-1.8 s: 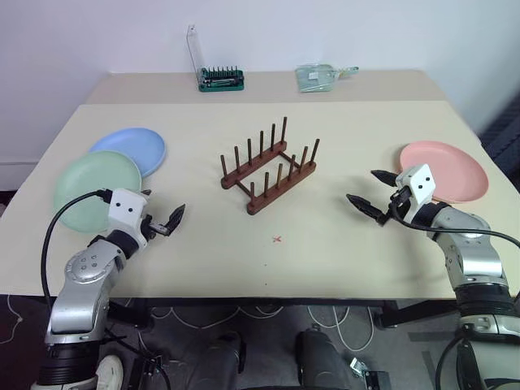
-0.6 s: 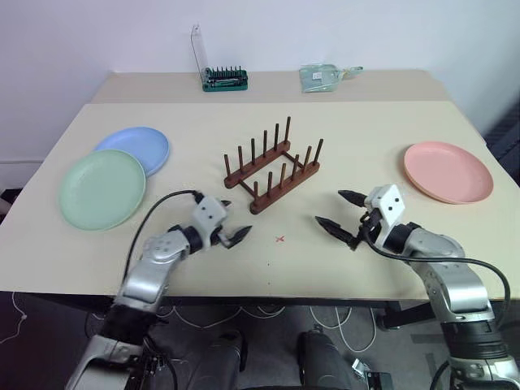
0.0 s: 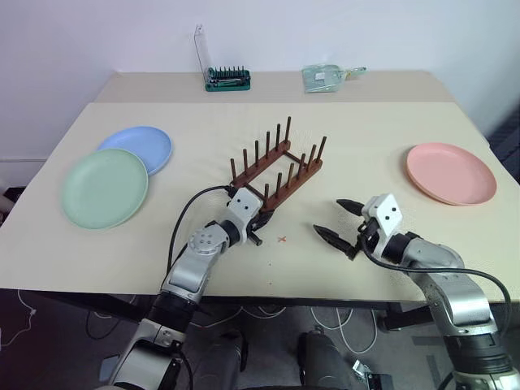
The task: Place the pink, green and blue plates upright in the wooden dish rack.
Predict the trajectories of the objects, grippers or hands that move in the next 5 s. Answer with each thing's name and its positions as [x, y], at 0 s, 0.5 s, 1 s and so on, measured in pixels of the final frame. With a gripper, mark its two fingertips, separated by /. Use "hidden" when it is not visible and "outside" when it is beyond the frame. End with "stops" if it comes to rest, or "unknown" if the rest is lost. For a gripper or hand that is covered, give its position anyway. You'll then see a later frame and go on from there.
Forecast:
wooden dish rack: [277, 168] [313, 184] [314, 181] [316, 178] stops
pink plate: [451, 174] [451, 174] [449, 173] [447, 172] [446, 171] [446, 171] [446, 171] [444, 127] [409, 104] [379, 133] [372, 149]
left gripper: [258, 199]/[275, 210] [279, 211]/[288, 224] [275, 207]/[285, 219] [272, 203]/[282, 213] [266, 197]/[278, 206] [278, 204]/[286, 214] [289, 211]/[295, 221] [288, 212]/[294, 221] [287, 213]/[293, 222] [286, 213]/[292, 222] [271, 190]/[280, 201]
right gripper: [313, 225]/[336, 200] [331, 242]/[356, 220] [337, 229]/[354, 214] [343, 216]/[353, 207] [344, 203]/[349, 200] [380, 195]/[385, 190] [415, 188]/[420, 180] [418, 149]/[424, 146] [400, 121]/[406, 120] [385, 121]/[397, 120] [399, 87]/[426, 77]

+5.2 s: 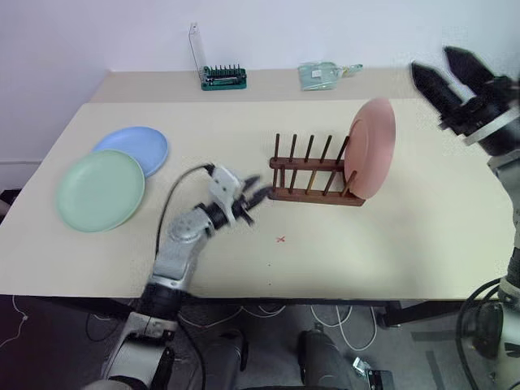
pink plate: [370, 149] [368, 148] [369, 149] [369, 149] [370, 149] [366, 148] [362, 147] stops
green plate: [102, 190] [98, 191] [98, 190] [107, 192] [145, 122] [196, 110] [247, 98] [267, 105] [306, 98] [308, 119] [309, 120]
blue plate: [129, 154] [126, 154] [127, 152] [122, 145] [121, 154] [117, 155] [113, 156] stops
left gripper: [261, 175]/[272, 188] [164, 179]/[181, 187] [75, 218]/[84, 219] [76, 219]/[82, 224] [95, 132]/[100, 138] [145, 111]/[148, 117] [196, 90]/[197, 96] [142, 64]/[171, 51] [142, 125]/[170, 124] [199, 146]/[225, 154] [200, 149]/[225, 156]
right gripper: [411, 63]/[444, 47] [316, 147]/[339, 116] [266, 202]/[280, 172] [268, 202]/[281, 172] [259, 183]/[274, 139] [258, 164]/[267, 140] [256, 146]/[260, 140] [266, 130]/[271, 127] [300, 93]/[312, 85] [311, 93]/[320, 90] [308, 103]/[320, 99]

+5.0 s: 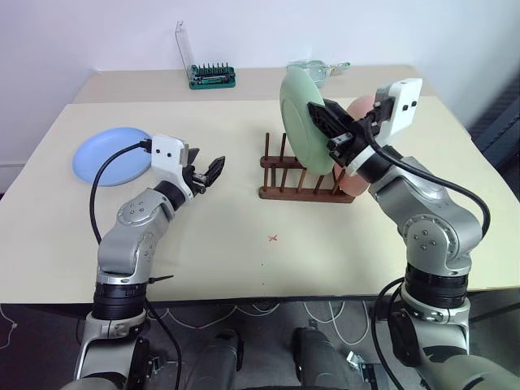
wooden dish rack: [308, 173] [336, 169] [336, 169] [336, 170] [336, 171] [336, 171] [336, 171] [335, 171] [315, 175] [285, 181] [280, 181]
pink plate: [359, 146] [415, 163] [415, 163] [414, 165] [412, 169] [410, 173] [410, 173] [409, 173] [388, 175] [355, 180] [350, 177]
green plate: [309, 120] [323, 110] [331, 94] [347, 97] [357, 106] [368, 116] [370, 98] [366, 114] [340, 119] [306, 126] [303, 111]
blue plate: [112, 156] [112, 156] [112, 156] [112, 156] [112, 156] [112, 156] [112, 156] [110, 158] [106, 158] [103, 160] [101, 161]
left gripper: [200, 149]/[225, 156] [201, 149]/[227, 157] [201, 150]/[227, 158] [203, 151]/[228, 159] [204, 152]/[230, 159] [206, 153]/[232, 160] [207, 153]/[232, 161] [210, 154]/[236, 162] [210, 154]/[236, 162] [205, 154]/[230, 161] [207, 162]/[231, 173]
right gripper: [308, 103]/[320, 99] [303, 114]/[315, 110] [319, 82]/[327, 81] [345, 68]/[351, 68] [361, 72]/[366, 71] [376, 76]/[382, 75] [379, 54]/[385, 53] [377, 68]/[383, 67] [346, 75]/[352, 73] [309, 79]/[316, 78] [311, 60]/[318, 58]

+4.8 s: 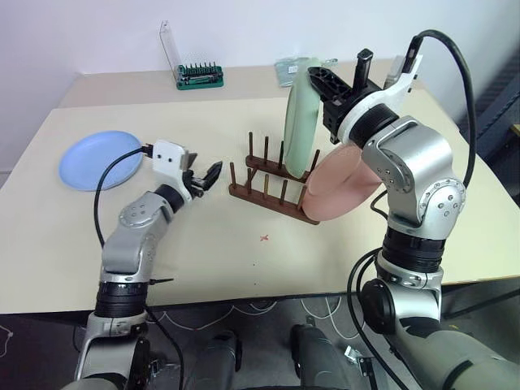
wooden dish rack: [280, 181] [280, 181] [278, 184] [275, 191] [279, 191] [285, 184] stops
pink plate: [350, 177] [350, 177] [349, 176] [345, 175] [345, 172] [351, 162] [353, 159] [353, 159] [353, 159] [353, 159] [357, 161]
green plate: [302, 119] [305, 98] [309, 89] [306, 90] [302, 94] [302, 101] [302, 111] [299, 128] [296, 150] [293, 153] [298, 153]
left gripper: [197, 154]/[223, 161] [222, 174]/[242, 192] [230, 188]/[249, 214] [229, 202]/[250, 229] [238, 202]/[261, 224] [250, 194]/[274, 210] [235, 187]/[258, 202] [220, 183]/[243, 199] [219, 184]/[241, 201] [196, 174]/[223, 187] [136, 171]/[152, 179]
right gripper: [308, 69]/[314, 67] [316, 46]/[323, 45] [321, 36]/[328, 35] [318, 37]/[324, 36] [313, 41]/[319, 40] [312, 49]/[319, 48] [310, 62]/[316, 61] [303, 83]/[310, 81] [303, 76]/[313, 73] [310, 57]/[334, 48] [282, 96]/[305, 73]

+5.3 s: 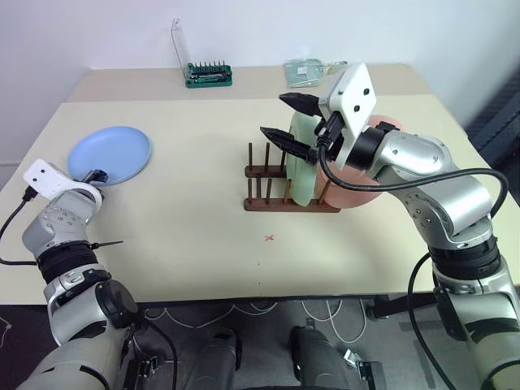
blue plate: [109, 156] [118, 141] [169, 65] [206, 61] [221, 60] [232, 69] [243, 81] [255, 103] [253, 128] [250, 153] [253, 153]
left gripper: [94, 171]/[102, 176] [101, 157]/[107, 160] [124, 79]/[128, 85] [157, 69]/[160, 75] [169, 66]/[173, 73] [166, 96]/[181, 98] [161, 151]/[183, 157] [169, 186]/[193, 196] [183, 195]/[206, 208] [197, 204]/[219, 219] [219, 210]/[238, 228]
right gripper: [260, 128]/[279, 96] [262, 136]/[279, 105] [240, 144]/[249, 106] [229, 136]/[235, 113] [230, 123]/[235, 117] [233, 110]/[238, 109] [237, 95]/[243, 94] [246, 92]/[254, 90] [242, 97]/[260, 93] [237, 102]/[266, 97] [326, 130]/[343, 121]

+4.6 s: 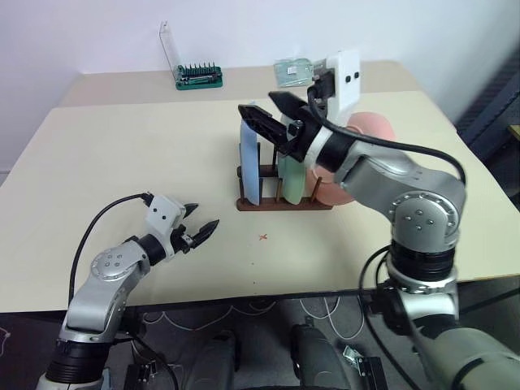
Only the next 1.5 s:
left gripper: [199, 204]/[219, 219] [224, 211]/[242, 230] [240, 217]/[256, 237] [240, 221]/[255, 241]
right gripper: [238, 106]/[268, 93] [348, 136]/[362, 128] [403, 155]/[406, 151] [375, 160]/[378, 155]

